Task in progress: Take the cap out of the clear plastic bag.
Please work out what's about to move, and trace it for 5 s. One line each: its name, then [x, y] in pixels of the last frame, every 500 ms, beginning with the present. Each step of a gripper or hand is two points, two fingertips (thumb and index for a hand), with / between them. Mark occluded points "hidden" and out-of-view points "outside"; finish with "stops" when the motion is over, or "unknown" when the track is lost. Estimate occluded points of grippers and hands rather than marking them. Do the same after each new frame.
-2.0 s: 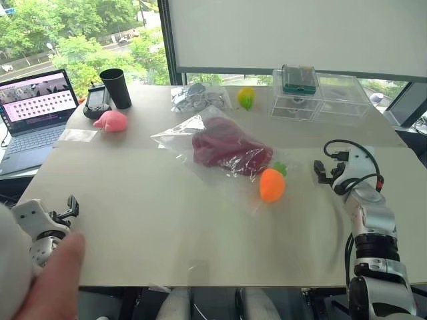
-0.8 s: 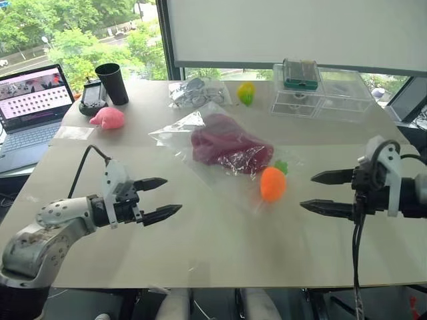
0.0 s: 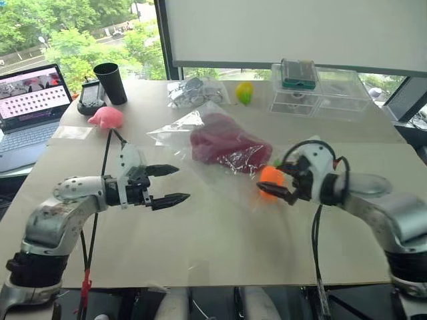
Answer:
orange toy carrot: [272, 183] [272, 183] [272, 181] [274, 170] [316, 115] [332, 143] [326, 143] [332, 145] [332, 145] [337, 148] [339, 150]
dark red baseball cap: [228, 145] [228, 145] [228, 145] [223, 144] [222, 144] [217, 143] [217, 143] [225, 144] [222, 144] [225, 145] [227, 146]
clear plastic bag: [227, 155] [227, 155] [227, 155] [223, 153] [221, 153] [216, 153] [216, 153] [223, 153] [220, 153] [223, 154] [226, 155]
left gripper: [190, 195]/[179, 169] [193, 201]/[183, 172] [196, 200]/[184, 170] [196, 199]/[184, 169] [197, 197]/[184, 167] [199, 201]/[185, 171] [200, 202]/[185, 171] [200, 204]/[186, 173] [202, 201]/[186, 173] [202, 181]/[196, 183] [206, 175]/[198, 191]
right gripper: [256, 184]/[276, 167] [255, 191]/[274, 171] [262, 187]/[275, 172] [266, 181]/[272, 163] [298, 123]/[313, 105] [319, 148]/[337, 138] [312, 136]/[341, 132] [284, 147]/[305, 136] [287, 205]/[293, 179] [278, 205]/[284, 177] [277, 206]/[288, 179]
human hand: outside outside outside outside [57, 53]/[97, 3] [181, 107]/[193, 57] [30, 63]/[63, 1] outside outside outside outside

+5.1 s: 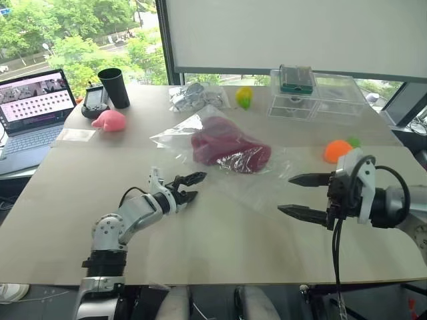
dark red baseball cap: [228, 146] [229, 147] [234, 147] [237, 147] [236, 147] [234, 147] [233, 145] [227, 153] [204, 169] [203, 165] [203, 161]
clear plastic bag: [226, 155] [228, 156] [233, 157] [236, 155] [236, 155] [234, 154] [231, 153] [220, 164] [195, 187] [194, 183] [193, 179]
left gripper: [207, 173]/[198, 192] [212, 169]/[201, 184] [219, 151]/[212, 169] [234, 152]/[226, 170] [232, 151]/[225, 169] [230, 153]/[224, 167] [225, 159]/[223, 163] [217, 173]/[215, 175] [180, 197]/[178, 199] [172, 177]/[170, 179] [161, 160]/[155, 161]
right gripper: [277, 207]/[288, 180] [284, 205]/[299, 181] [290, 202]/[308, 181] [290, 202]/[308, 181] [290, 202]/[308, 181] [289, 204]/[308, 183] [288, 205]/[307, 185] [286, 206]/[304, 186] [281, 209]/[300, 188] [276, 208]/[294, 187] [271, 207]/[289, 186]

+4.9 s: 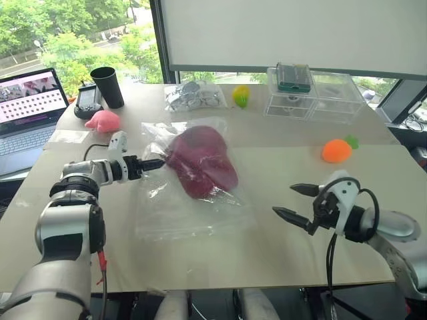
orange toy carrot: [338, 151] [344, 153] [337, 151] [337, 151] [337, 151] [337, 151] [333, 149] [328, 147] [330, 148] [334, 150] [336, 151]
dark red baseball cap: [202, 161] [204, 161] [202, 161] [202, 161] [201, 161] [197, 161] [190, 158] [183, 154] [181, 149] [184, 147] [187, 147]
clear plastic bag: [193, 179] [195, 178] [192, 179] [192, 179] [190, 177] [185, 174] [180, 171] [174, 166] [173, 159] [174, 158] [177, 156]
left gripper: [165, 161]/[164, 164] [143, 153]/[117, 147] [159, 135]/[133, 128] [180, 175]/[163, 159] [183, 181]/[168, 164] [187, 185]/[172, 167] [191, 194]/[180, 175] [186, 206]/[179, 196] [178, 201]/[173, 207] [181, 181]/[180, 195] [188, 166]/[187, 182]
right gripper: [272, 208]/[290, 187] [268, 205]/[285, 185] [260, 199]/[276, 177] [213, 229]/[218, 196] [210, 206]/[216, 184] [195, 189]/[200, 185] [178, 184]/[181, 179] [172, 165]/[174, 161] [170, 142]/[173, 138] [168, 144]/[171, 140] [169, 145]/[172, 141]

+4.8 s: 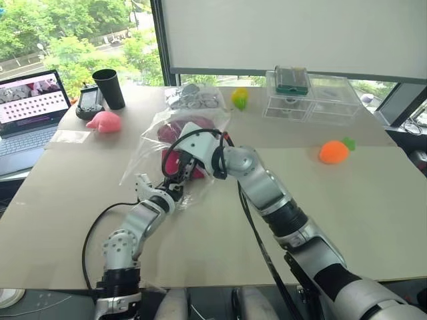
orange toy carrot: [336, 151] [336, 151] [336, 151] [332, 149] [332, 149] [326, 148] [324, 147] [324, 147] [326, 148] stops
dark red baseball cap: [185, 147] [189, 147] [187, 147] [181, 165] [168, 185] [158, 232] [132, 253] [88, 222] [86, 118] [128, 106] [159, 149]
clear plastic bag: [176, 157] [179, 155] [179, 155] [178, 157] [178, 158] [176, 158] [174, 158] [178, 157] [181, 157] [186, 158] [191, 158]
left gripper: [185, 171]/[183, 187] [192, 160]/[192, 173] [190, 163]/[191, 167] [173, 183]/[173, 187] [159, 206]/[157, 211] [140, 261]/[137, 266] [107, 289]/[105, 294] [61, 266]/[58, 271] [70, 162]/[70, 167] [123, 136]/[123, 141] [161, 165]/[158, 176]
right gripper: [168, 145]/[171, 141] [171, 147]/[173, 143] [171, 147]/[173, 143] [175, 154]/[177, 150] [175, 155]/[177, 151] [175, 157]/[178, 153] [176, 160]/[179, 156] [182, 164]/[185, 160] [188, 166]/[190, 162] [192, 168]/[195, 164] [200, 178]/[205, 168]

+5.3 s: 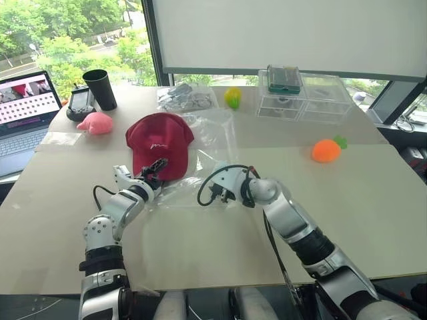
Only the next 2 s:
left gripper: [167, 159]/[162, 180] [163, 164]/[159, 186] [123, 185]/[103, 195] [92, 186]/[57, 189] [81, 189]/[48, 197]
right gripper: [207, 190]/[216, 170] [213, 203]/[222, 177] [240, 178]/[257, 159] [269, 157]/[296, 150] [277, 168]/[304, 163]

